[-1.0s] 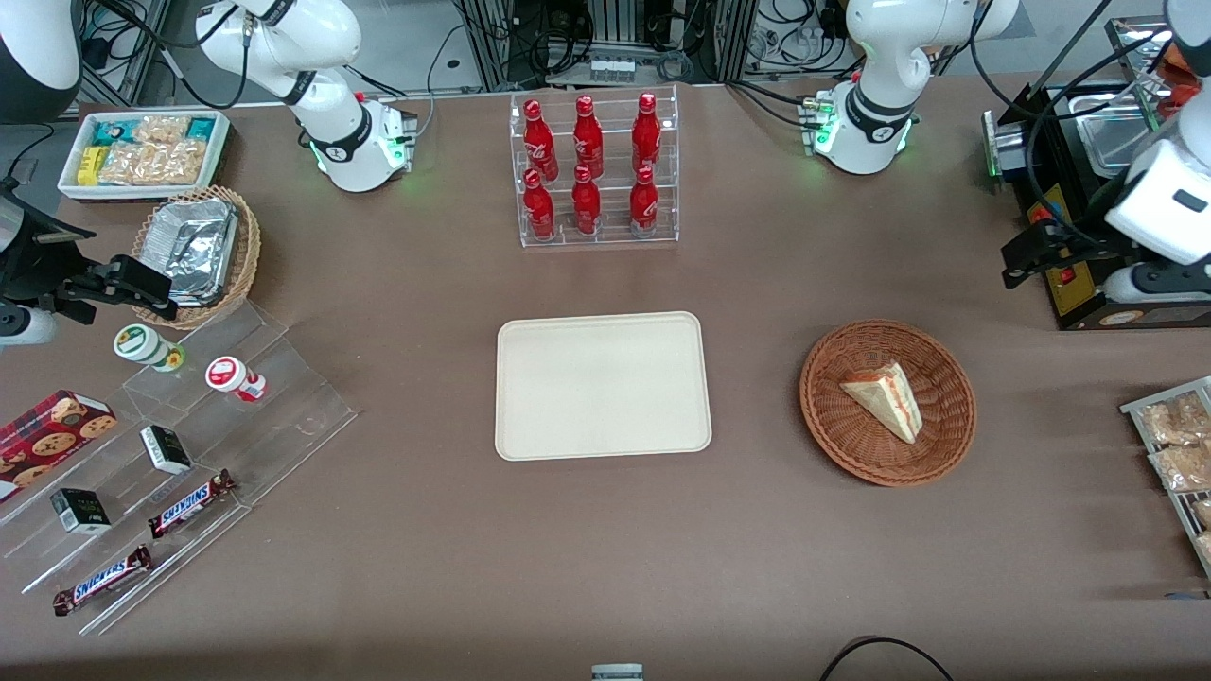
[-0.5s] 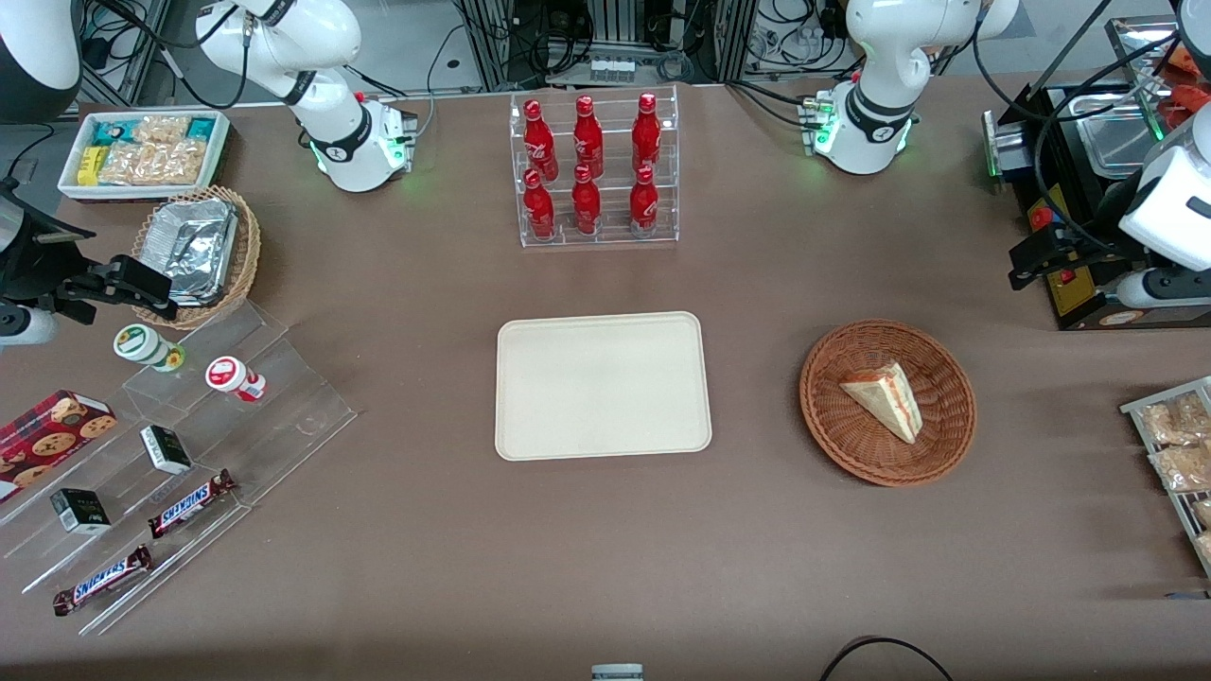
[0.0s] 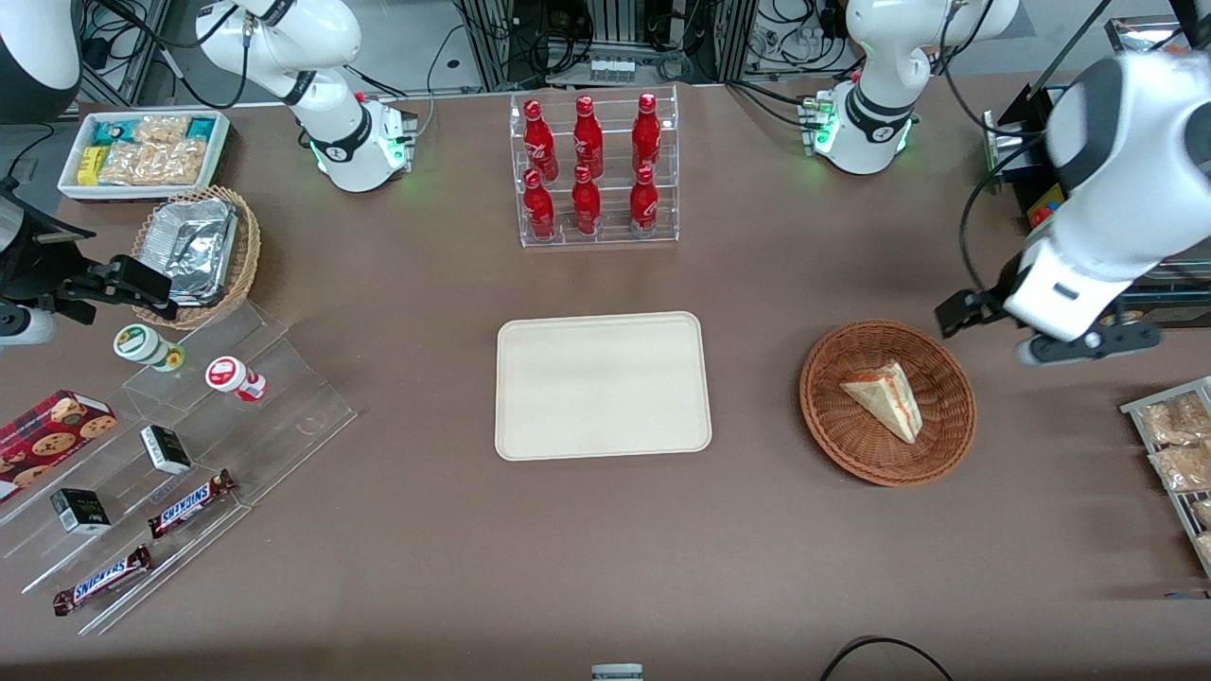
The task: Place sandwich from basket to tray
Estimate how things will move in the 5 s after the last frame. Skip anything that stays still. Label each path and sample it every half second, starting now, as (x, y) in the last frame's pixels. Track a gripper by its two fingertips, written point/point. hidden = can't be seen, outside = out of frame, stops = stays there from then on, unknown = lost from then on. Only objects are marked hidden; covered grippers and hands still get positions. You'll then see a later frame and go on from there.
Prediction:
triangular sandwich: (887, 399) (887, 399) (887, 399) (887, 399) (888, 400) (887, 404) (815, 378) (728, 364) (639, 362) (604, 363) (604, 373)
gripper: (949, 330)/(1017, 320) (904, 371)/(955, 349) (883, 381)/(924, 354) (869, 393)/(904, 365) (874, 394)/(891, 379) (889, 389)/(897, 382) (846, 348)/(855, 343) (696, 325)/(706, 322) (624, 328)/(633, 326) (596, 332)/(605, 332) (598, 349)/(606, 349)

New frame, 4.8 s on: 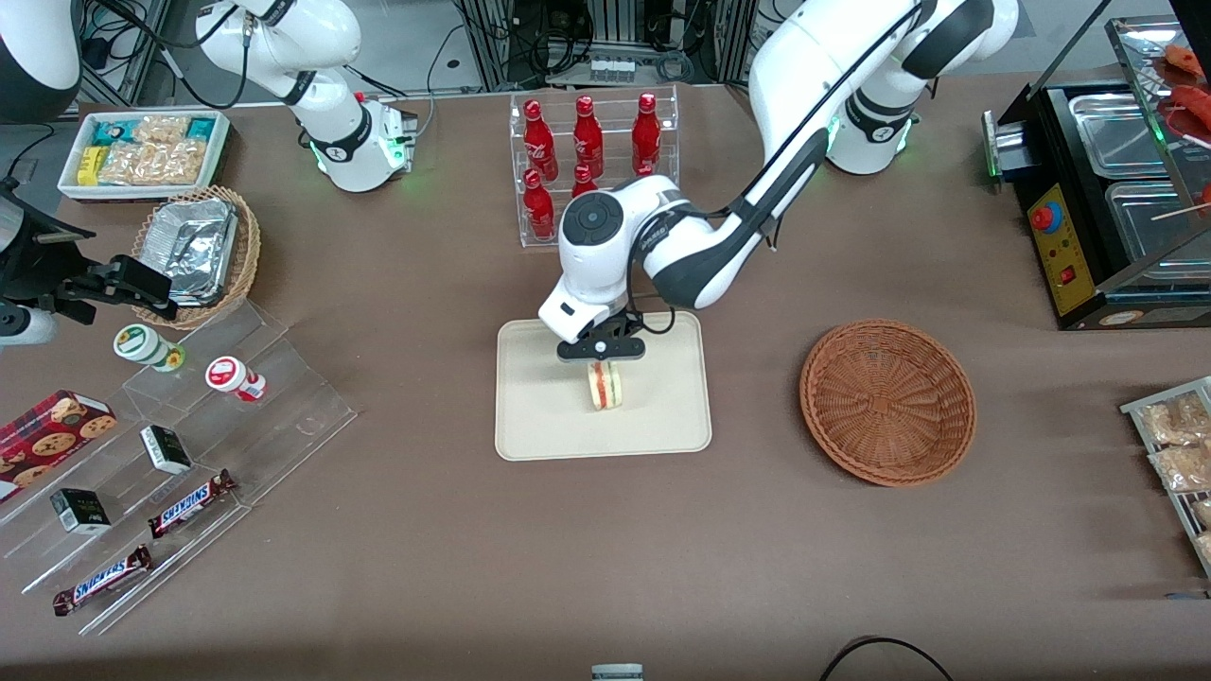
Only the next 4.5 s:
gripper: (598, 345)/(606, 345) (602, 353)/(610, 352) (582, 355)/(621, 353) (584, 340)/(641, 334) (690, 352)/(754, 335) (825, 332)/(898, 321) (914, 286)/(990, 284) (958, 253)/(1035, 249) (995, 255)/(1072, 250) (1010, 281)/(1090, 276)

